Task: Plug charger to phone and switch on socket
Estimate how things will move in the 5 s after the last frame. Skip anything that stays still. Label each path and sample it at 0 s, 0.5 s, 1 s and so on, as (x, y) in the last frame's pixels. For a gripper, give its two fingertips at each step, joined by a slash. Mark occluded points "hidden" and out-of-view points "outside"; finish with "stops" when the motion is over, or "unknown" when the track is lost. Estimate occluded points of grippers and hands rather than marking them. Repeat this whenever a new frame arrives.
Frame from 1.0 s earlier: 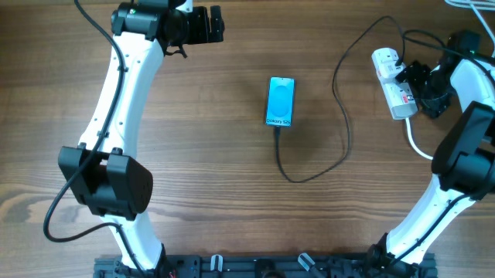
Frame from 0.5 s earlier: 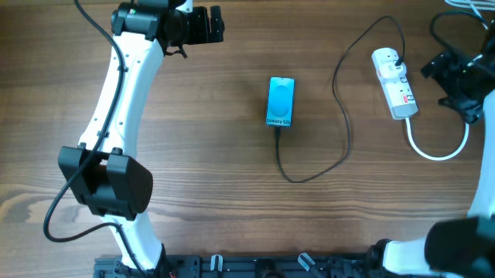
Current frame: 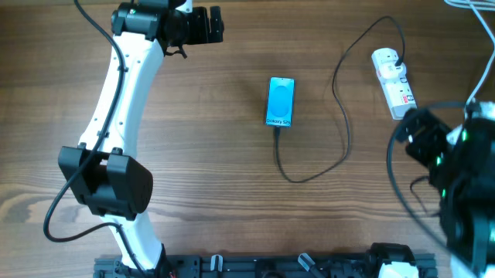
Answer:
robot's left gripper: (184, 31)/(222, 27) (184, 31)/(222, 27) (184, 31)/(222, 27) (184, 31)/(222, 27) (184, 31)/(222, 27) (184, 31)/(222, 27) (183, 43)/(220, 39) (166, 90)/(205, 89) (154, 137)/(192, 136) (148, 146)/(187, 148) (128, 149)/(169, 146)
robot's right gripper: (410, 112)/(448, 140) (410, 130)/(449, 157) (396, 134)/(438, 149) (364, 140)/(408, 136) (355, 143)/(397, 140) stops

